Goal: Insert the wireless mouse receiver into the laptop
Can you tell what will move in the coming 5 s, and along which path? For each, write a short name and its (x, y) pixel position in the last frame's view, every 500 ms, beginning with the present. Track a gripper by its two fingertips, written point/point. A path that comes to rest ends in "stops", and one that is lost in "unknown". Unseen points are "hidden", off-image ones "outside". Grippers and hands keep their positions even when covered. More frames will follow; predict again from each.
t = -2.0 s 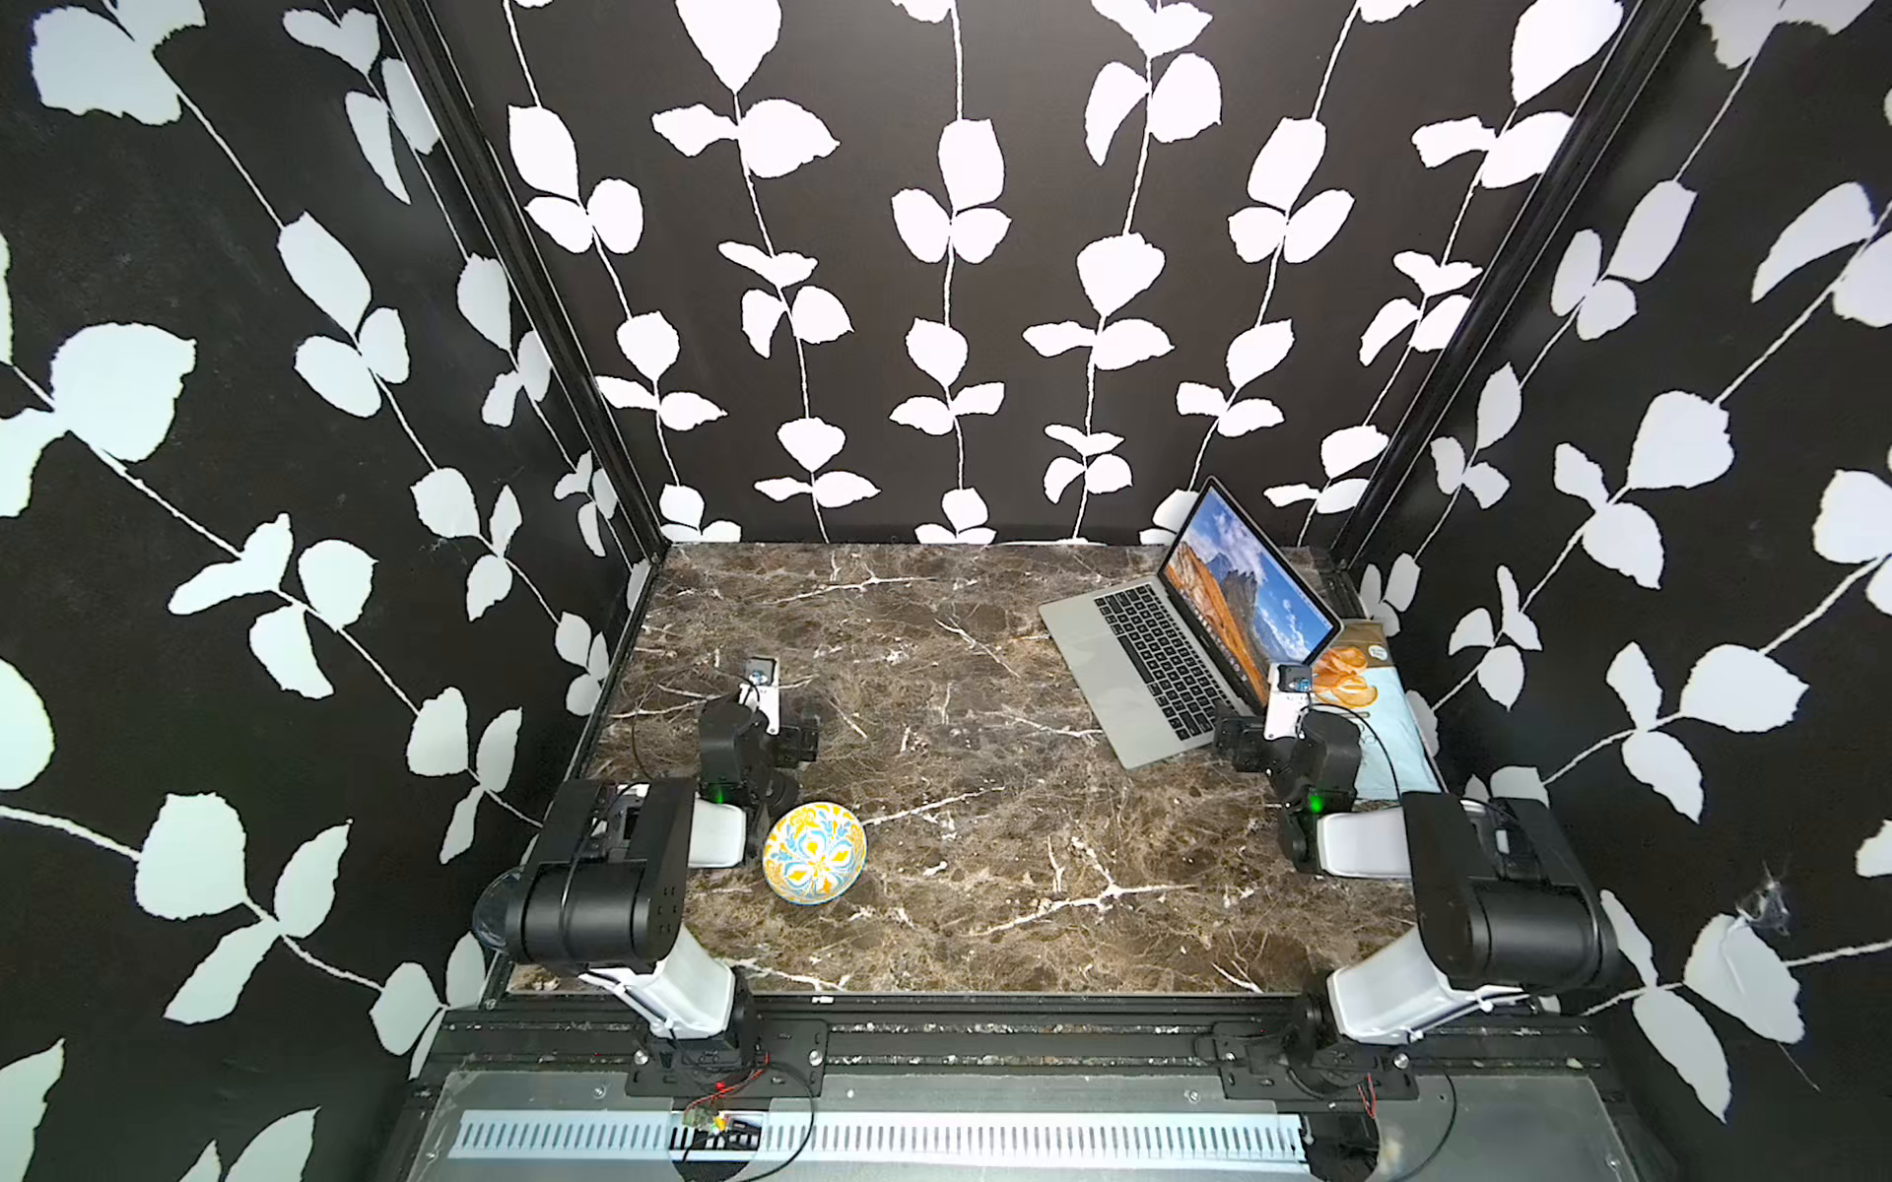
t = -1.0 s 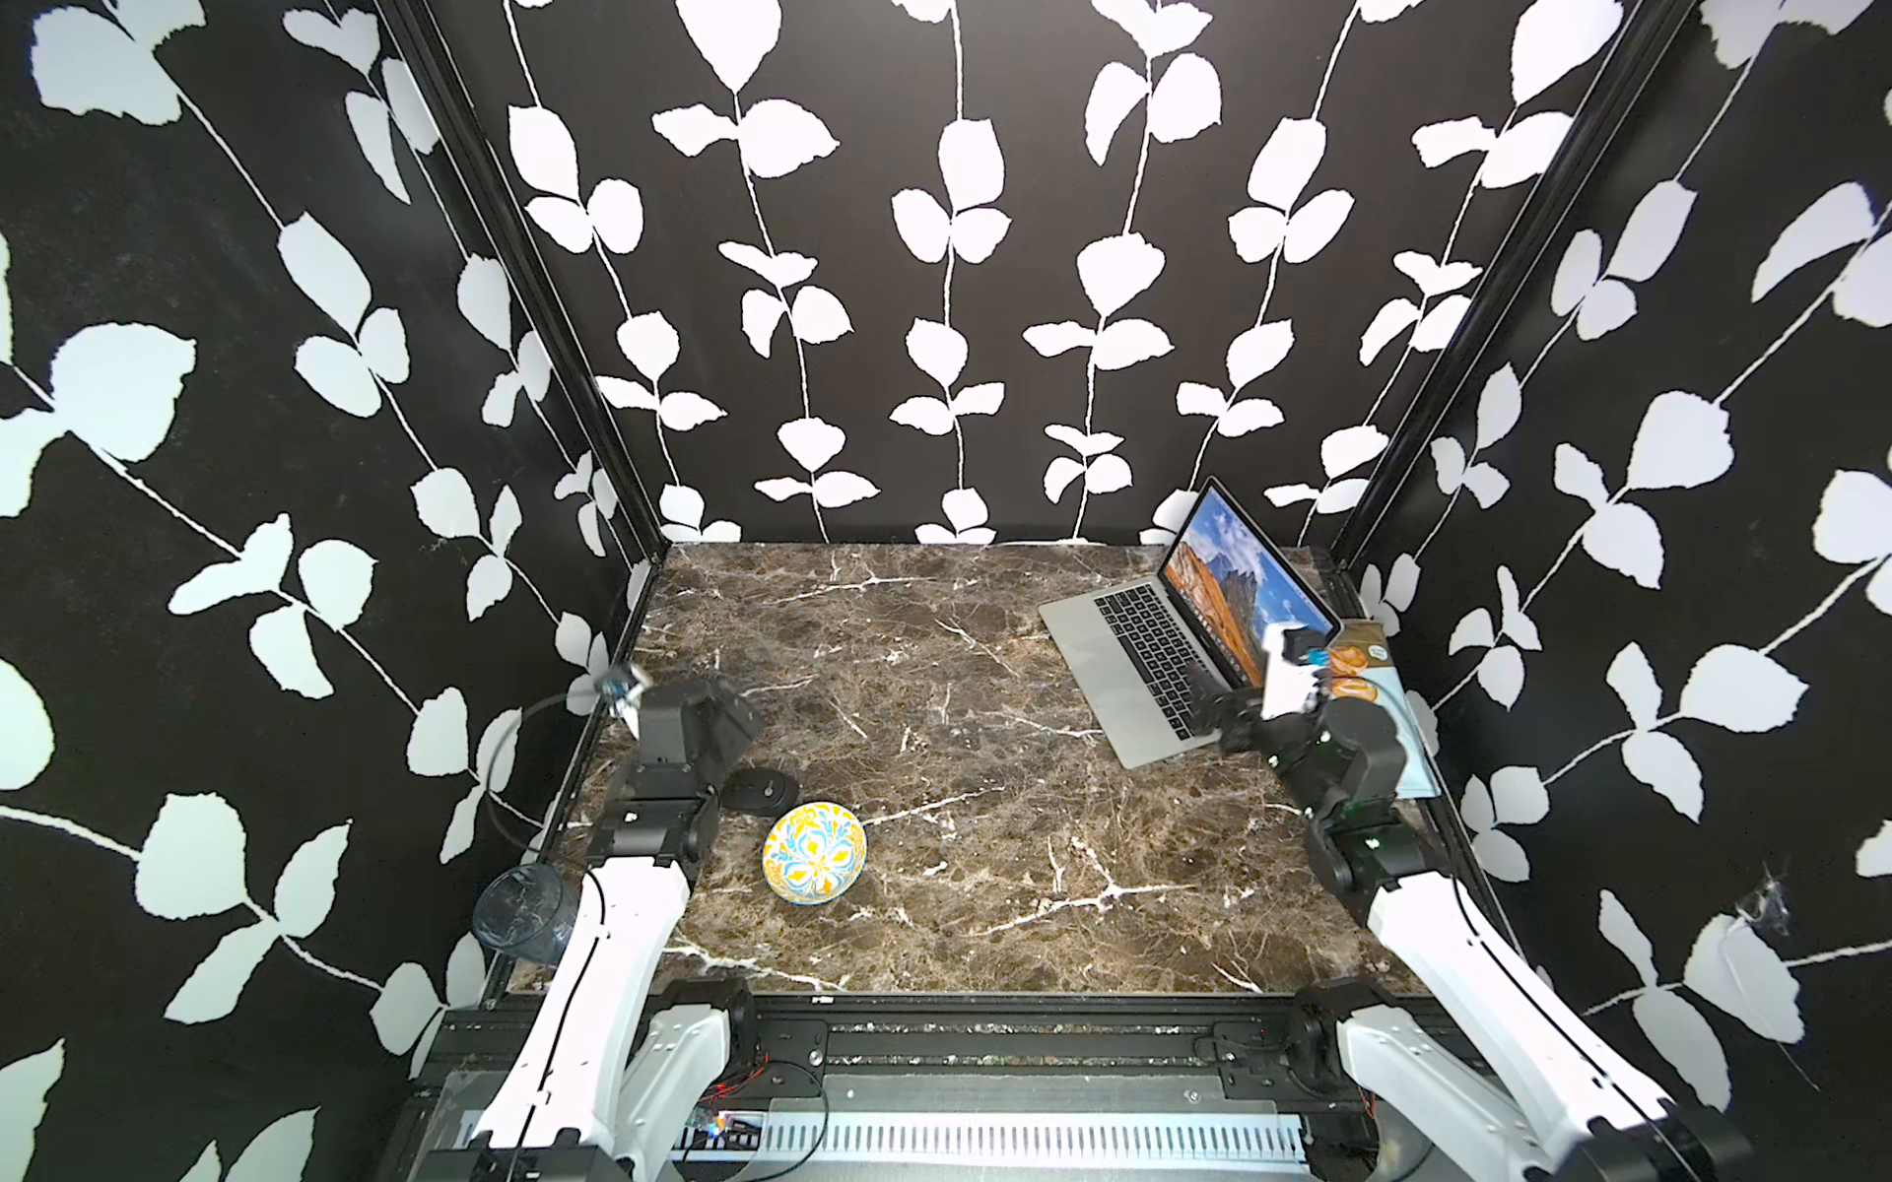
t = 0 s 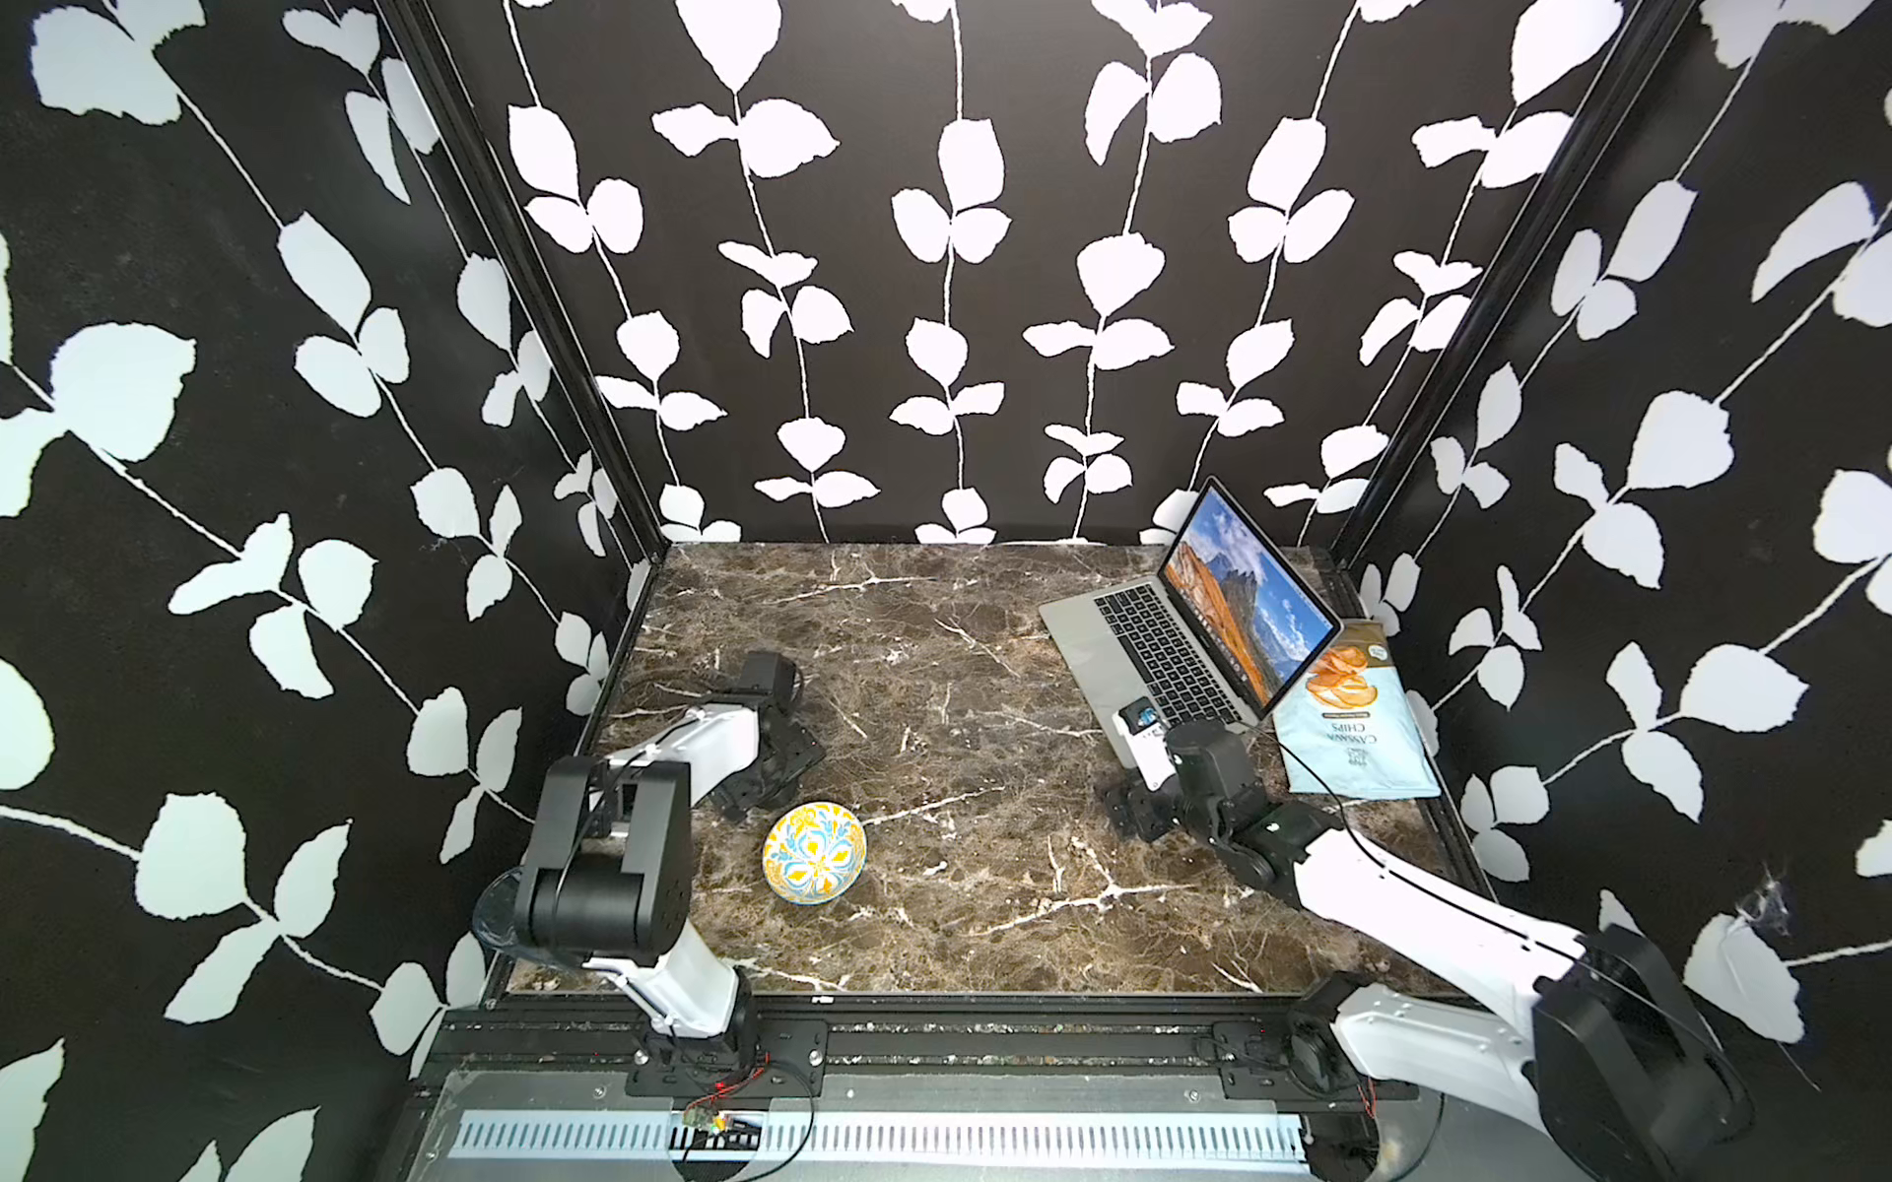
black wireless mouse: (766, 792) (781, 768) (889, 737) (999, 733) (1014, 733) (1021, 727) (1019, 717) (1008, 725) (1021, 731) (1023, 737) (1029, 746)
left gripper: (819, 754)/(739, 816) (814, 740)/(755, 771) (910, 708)/(880, 739) (1017, 700)/(1005, 733) (1025, 696)/(1009, 733) (1032, 693)/(1014, 728) (1028, 687)/(1012, 720) (1018, 695)/(1009, 728) (1036, 700)/(1026, 732) (1042, 711)/(1030, 740) (1048, 720)/(1035, 748)
right gripper: (1097, 789)/(1123, 833) (1089, 792)/(1116, 833) (1086, 782)/(1113, 831) (1032, 789)/(1061, 842) (1006, 762)/(1036, 811) (999, 741)/(1027, 782) (1012, 726)/(1031, 765) (1019, 738)/(1028, 766) stops

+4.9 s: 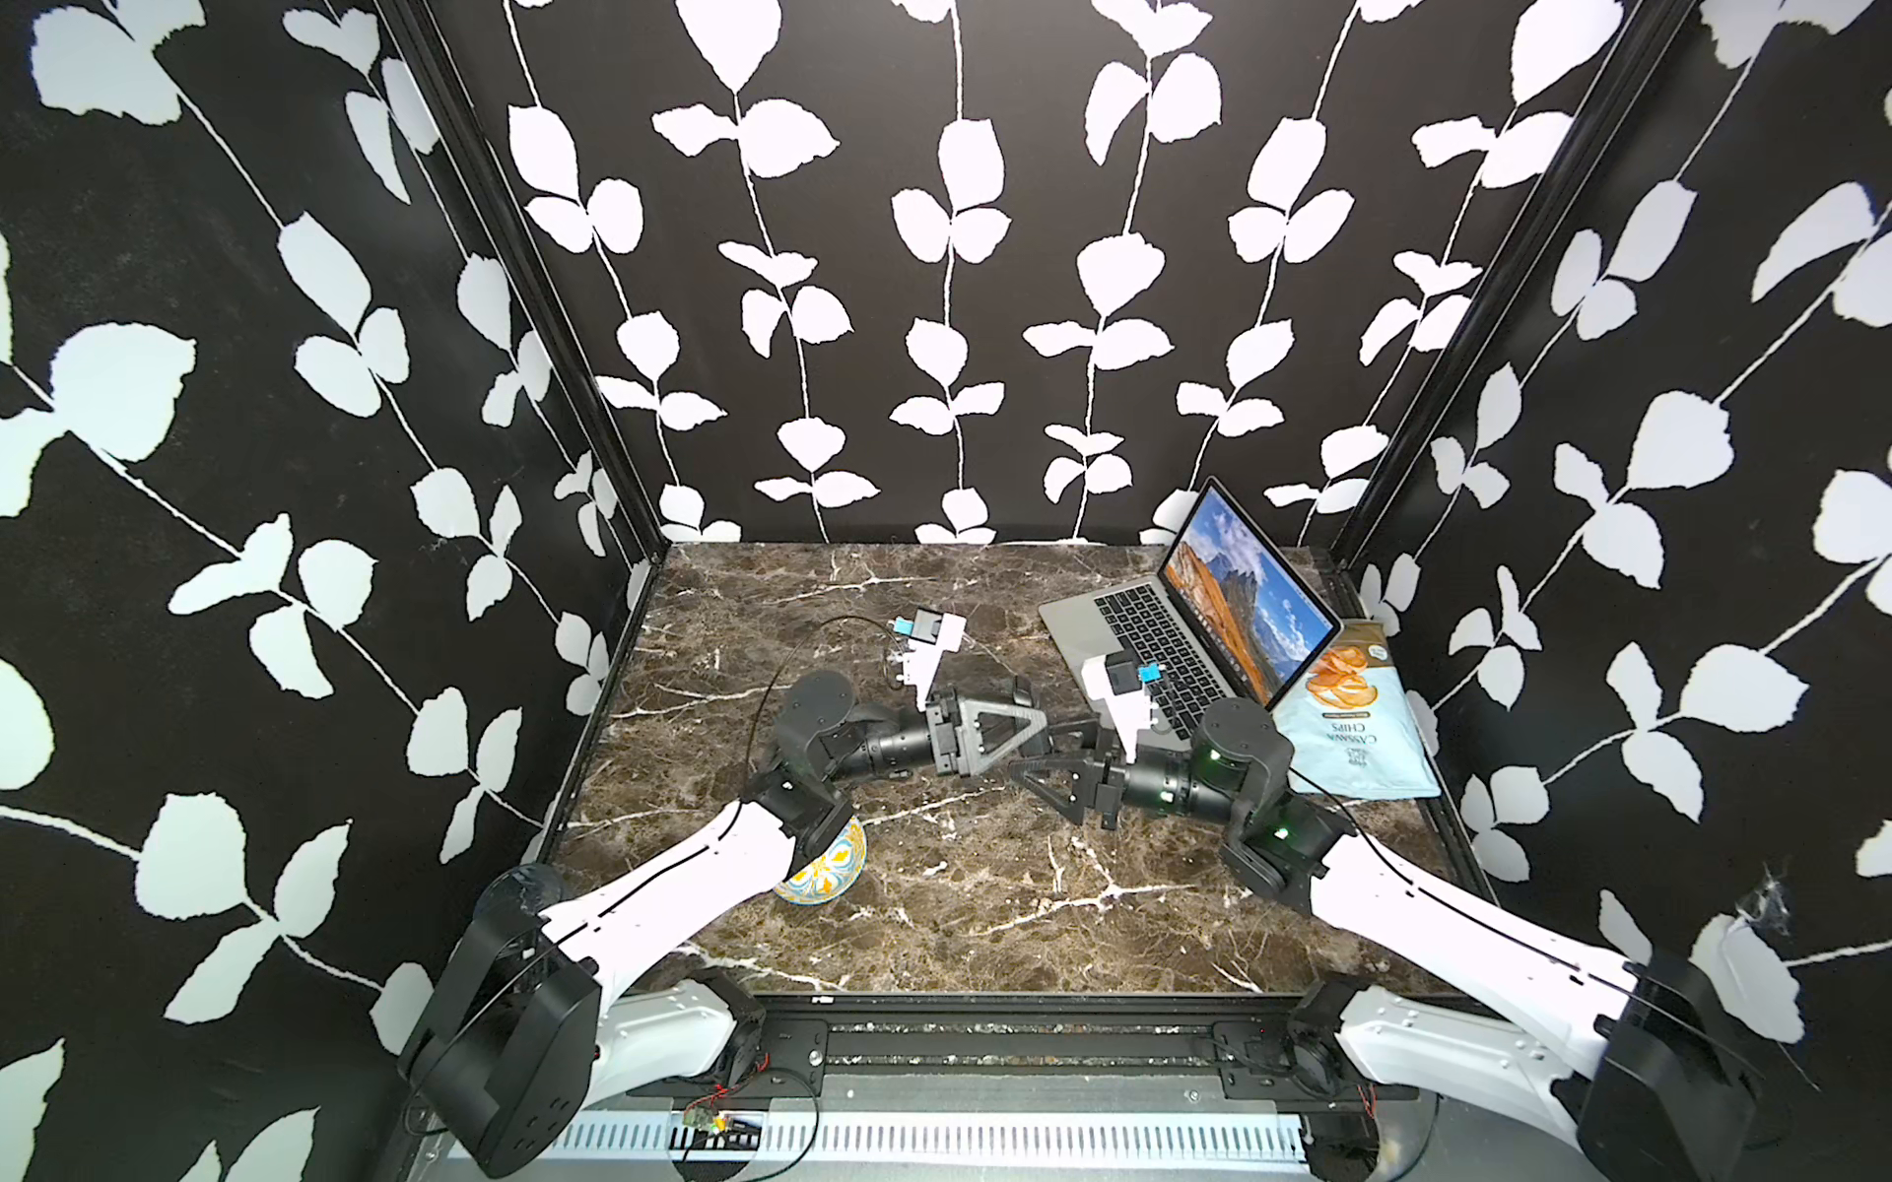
black wireless mouse: (1026, 742) (1044, 765) (1044, 775) (1041, 787) (1022, 782) (1020, 768) (1020, 765) (1014, 762) (1012, 760) (1006, 745) (1007, 742)
left gripper: (1046, 718)/(1035, 745) (1053, 730)/(1035, 759) (1055, 745)/(1037, 774) (1053, 759)/(1030, 787) (1031, 760)/(1010, 789) (1026, 751)/(1005, 783) (1026, 748)/(1005, 780) (1020, 745)/(999, 780) (1017, 742)/(997, 778) (1010, 728)/(991, 763) (1010, 724)/(993, 759)
right gripper: (1029, 736)/(1014, 771) (1041, 748)/(1035, 786) (1036, 755)/(1040, 796) (1032, 771)/(1043, 810) (1058, 798)/(1072, 832) (1076, 777)/(1079, 789) (1046, 768)/(1049, 780) (1038, 762)/(1041, 774) (1030, 757)/(1033, 769) (1024, 742)/(1025, 754) (1032, 739)/(1032, 751)

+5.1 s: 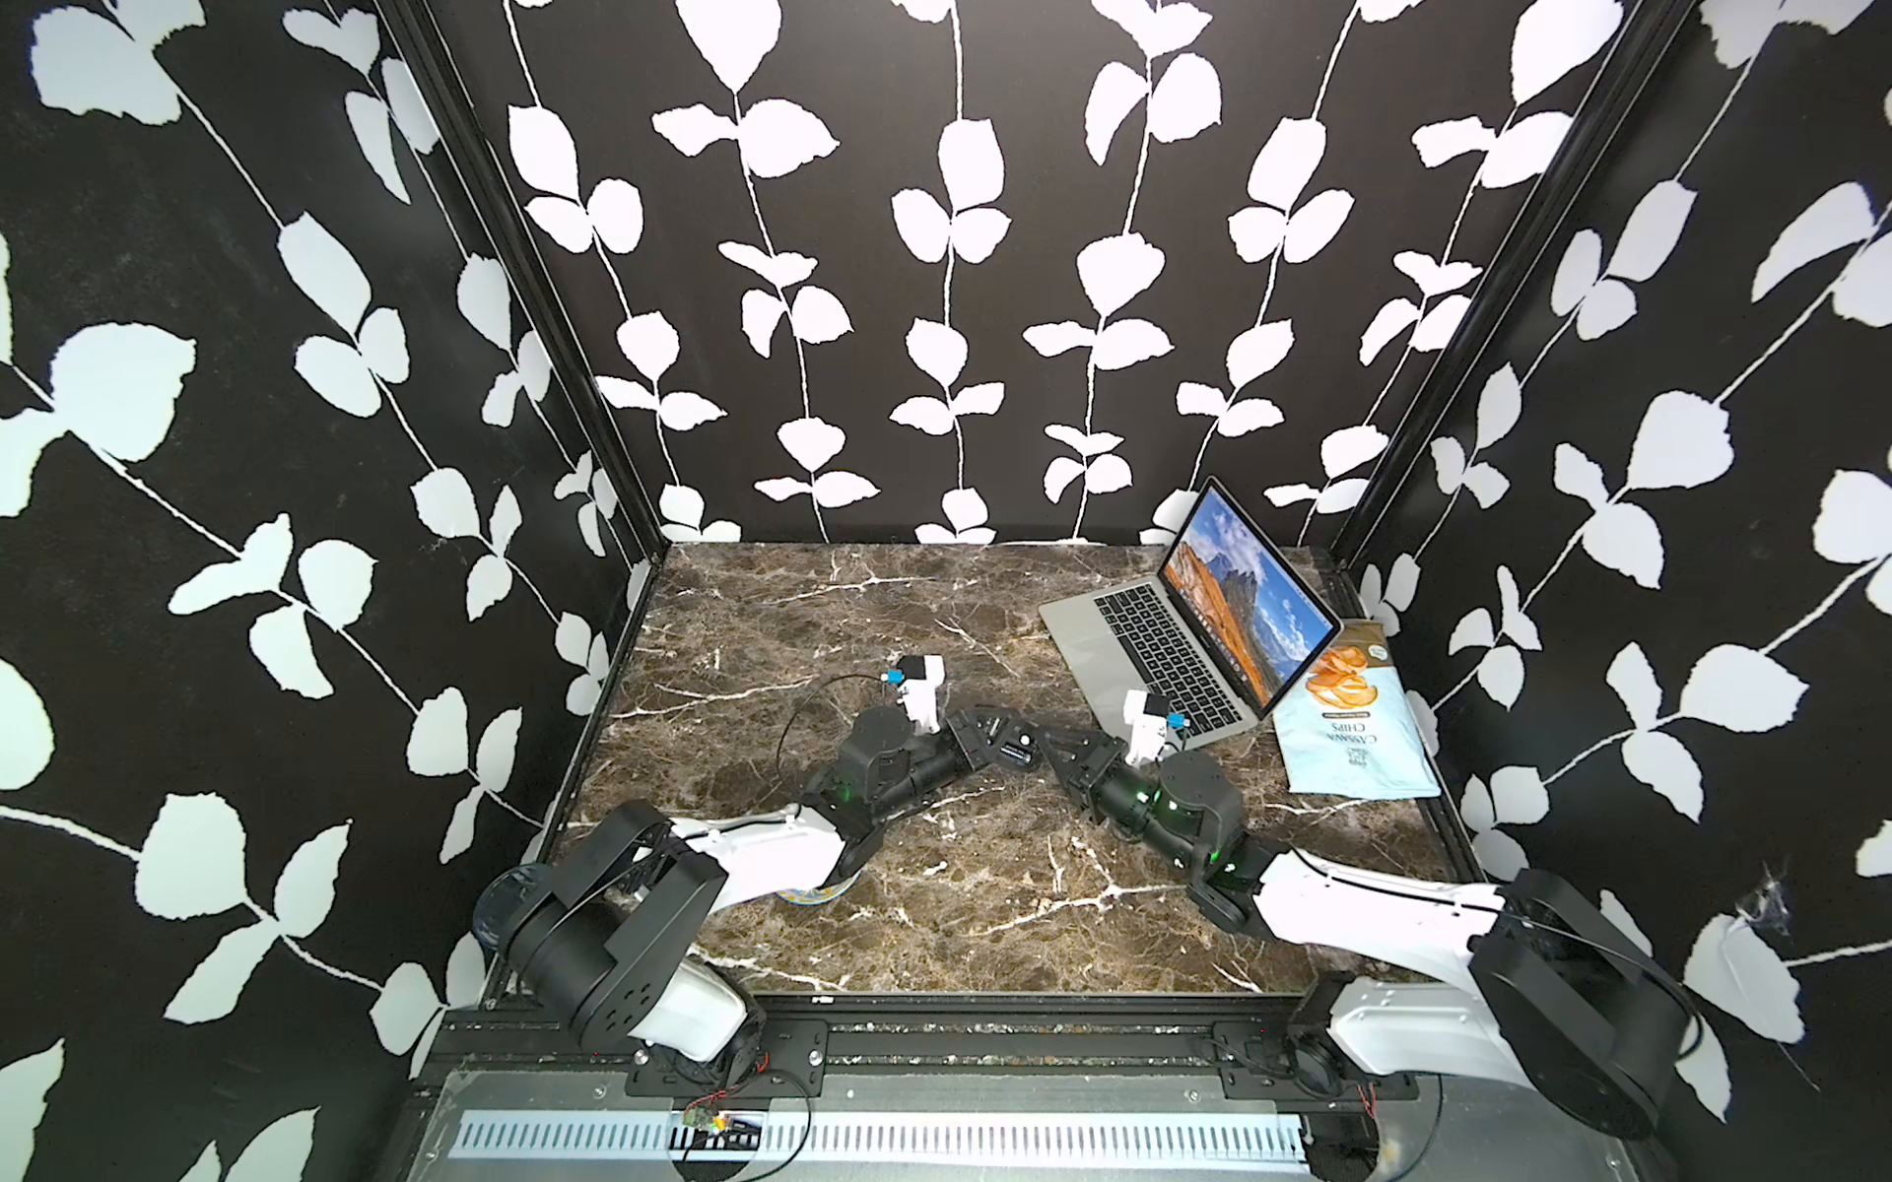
black wireless mouse: (1008, 742) (1011, 794) (990, 832) (984, 842) (984, 842) (984, 843) (975, 849) stops
open silver laptop: (1188, 629) (1188, 629) (1188, 629) (1188, 629) (1180, 631) (1124, 645) (1031, 672) stops
left gripper: (1011, 724)/(993, 759) (1020, 774)/(997, 806) (1002, 797)/(978, 832) (996, 790)/(977, 829) (1004, 787)/(986, 821) (1010, 786)/(992, 820) (1012, 776)/(994, 814) (1006, 773)/(988, 810) (997, 770)/(979, 808) stops
right gripper: (1035, 739)/(1035, 751) (1060, 719)/(1061, 731) (1167, 721)/(1166, 738) (1269, 689)/(1266, 715) (1275, 627)/(1278, 659) (1227, 624)/(1233, 653) (1125, 638)/(1134, 668) (1106, 693)/(1115, 735) (1098, 791)/(1098, 834) (1079, 851)/(1076, 881) (1092, 873)/(1089, 903)

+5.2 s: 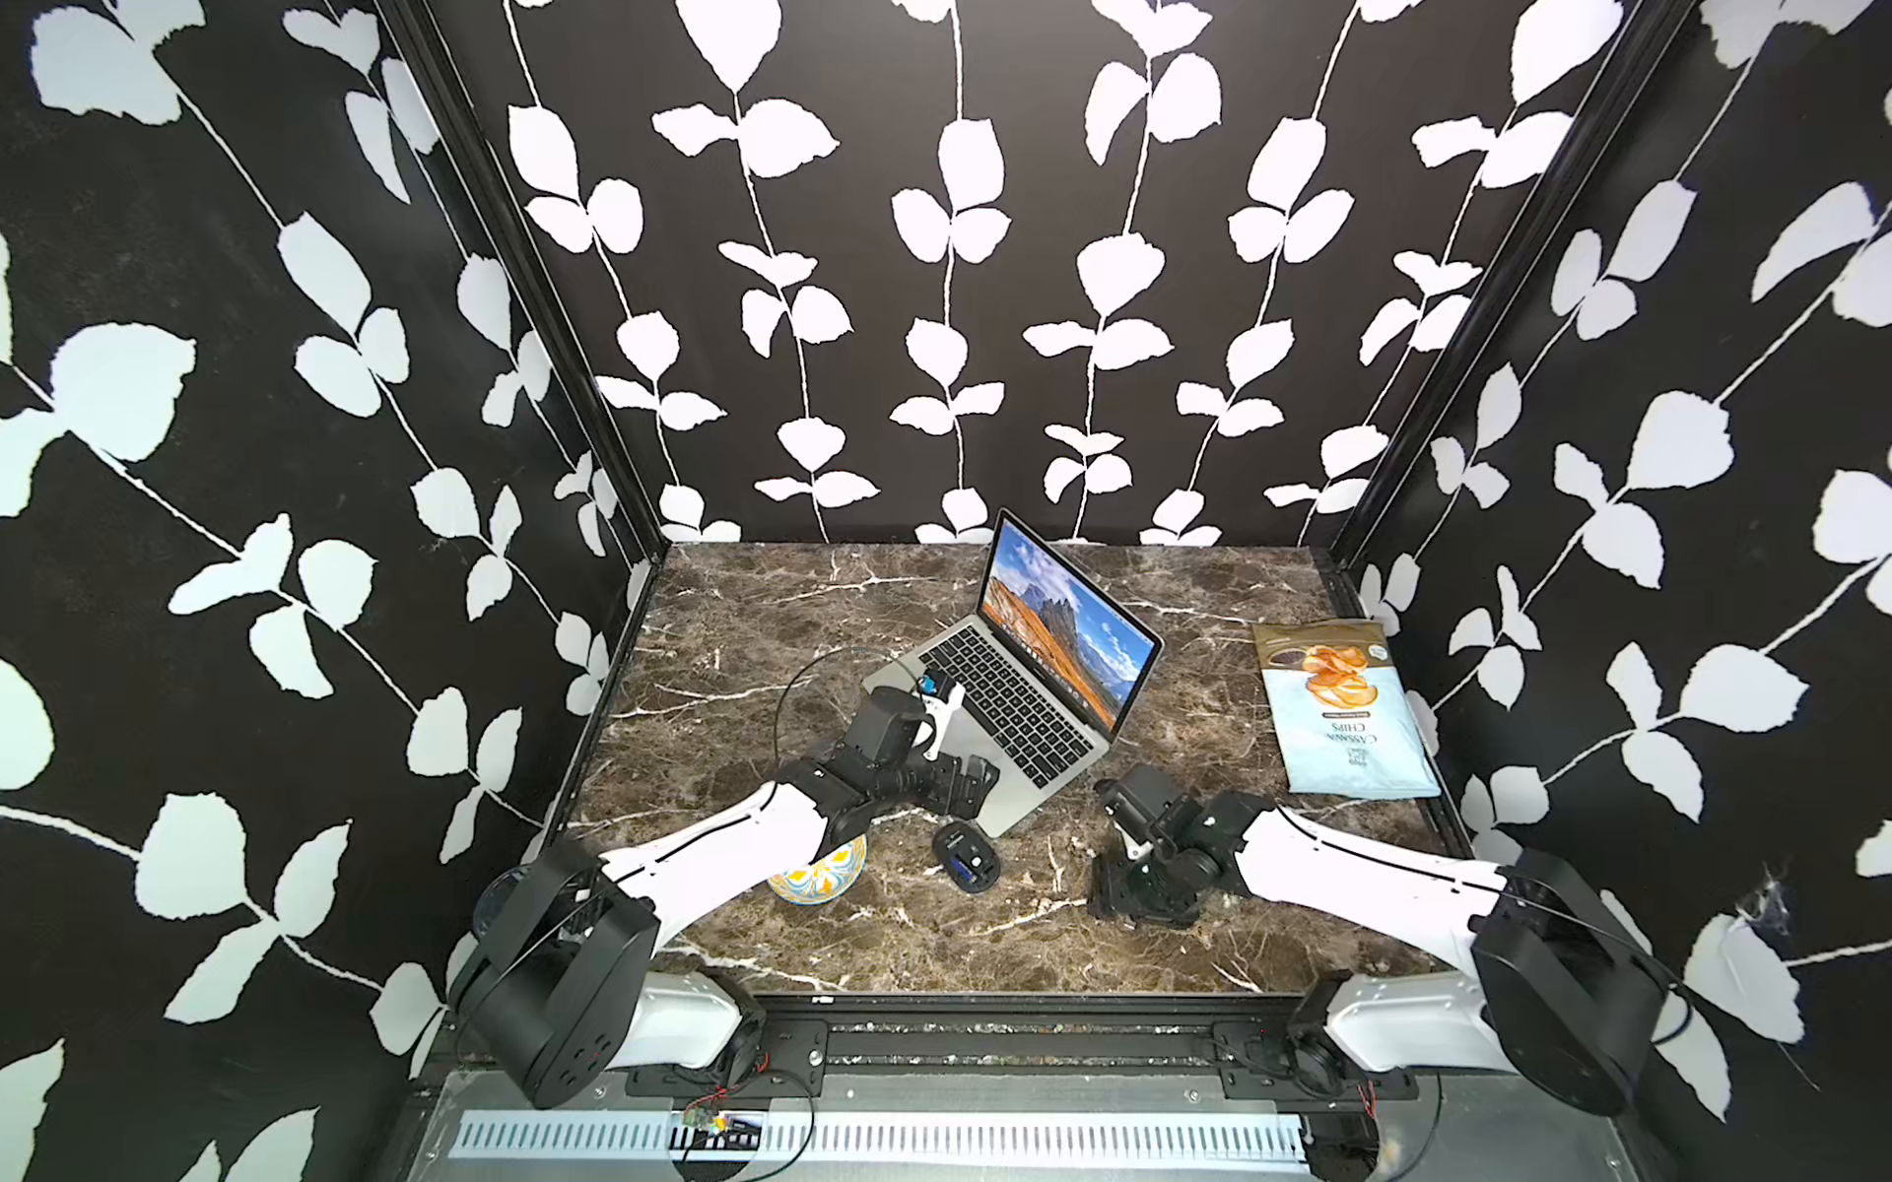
left gripper: (996, 777)/(973, 819) (999, 790)/(963, 832) (996, 798)/(961, 842) (990, 801)/(955, 848) (990, 801)/(955, 848) (992, 801)/(956, 848) (993, 801)/(958, 848) (993, 801)/(958, 848) (990, 788)/(958, 833) (985, 764)/(958, 806) (968, 682)/(958, 715)
right gripper: (1097, 881)/(1094, 910) (1102, 910)/(1105, 935) (1115, 913)/(1123, 922) (1118, 923)/(1127, 930) (1120, 936)/(1129, 940) (1120, 943)/(1129, 946) (1120, 946)/(1129, 949) (1120, 946)/(1129, 949) (1115, 923)/(1123, 927) (1103, 880)/(1112, 886) (1105, 828)/(1114, 831)

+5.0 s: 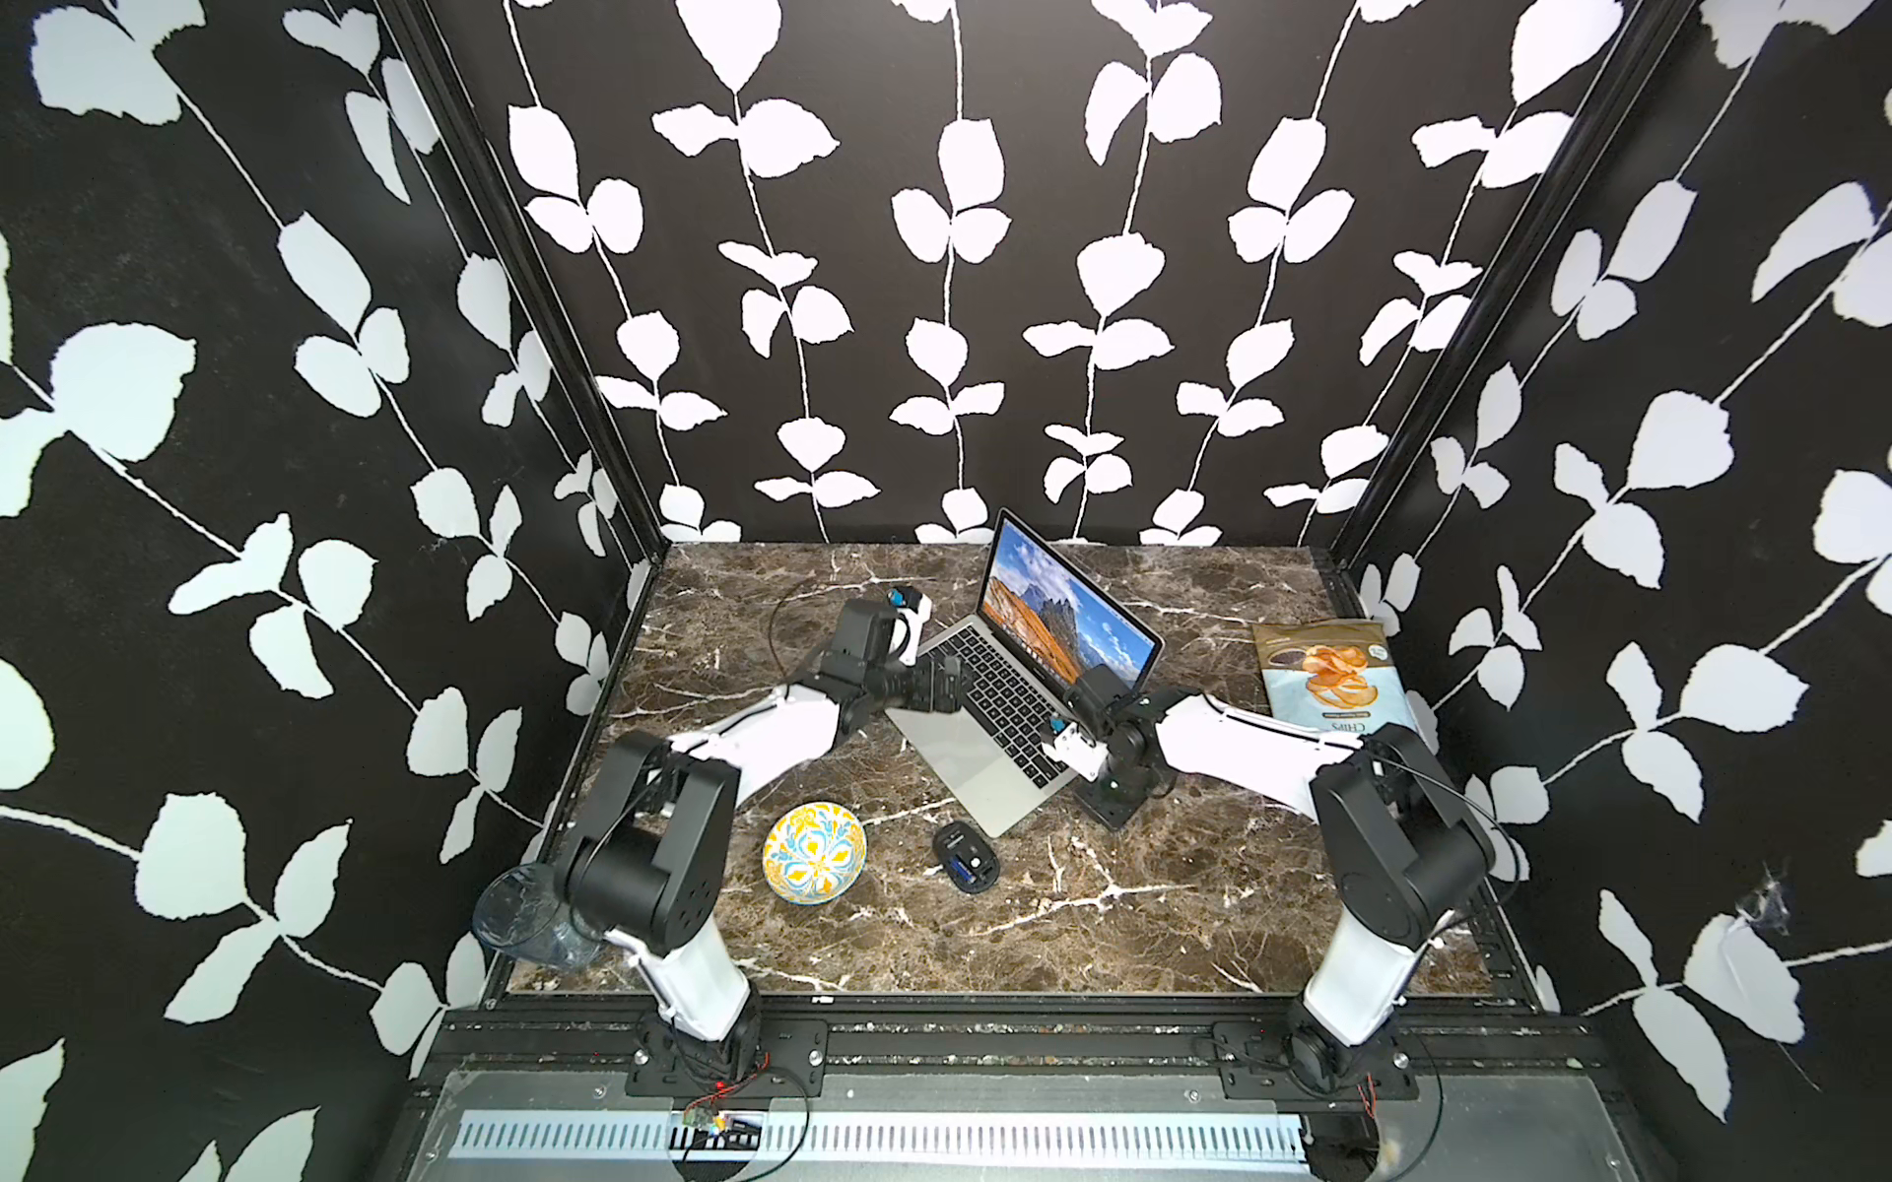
left gripper: (967, 677)/(958, 709) (957, 631)/(951, 660) stops

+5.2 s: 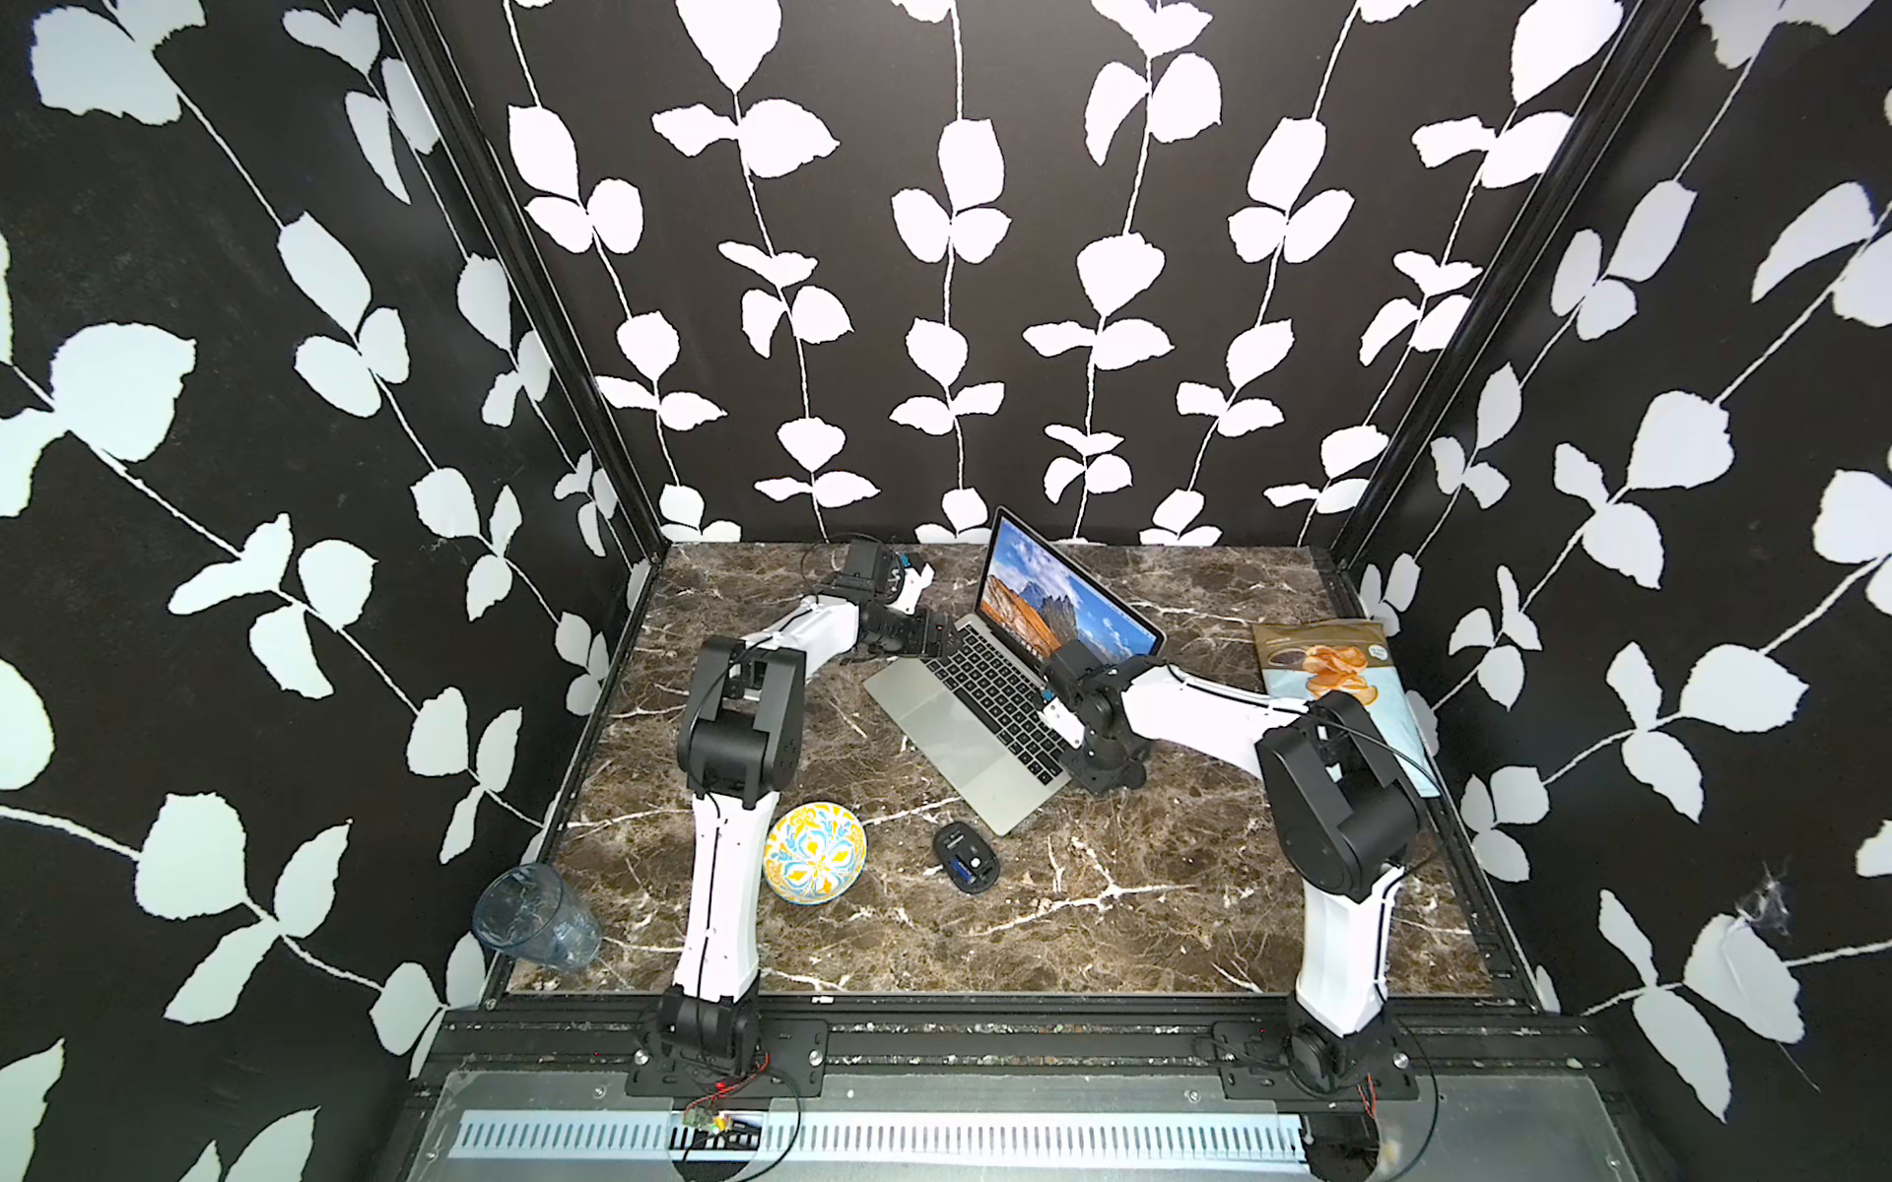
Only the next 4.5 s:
open silver laptop: (1017, 674) (1000, 670) (982, 666) stops
left gripper: (952, 626)/(946, 653) (935, 626)/(929, 653) (917, 626)/(911, 653) (912, 625)/(906, 652) (913, 619)/(908, 645) stops

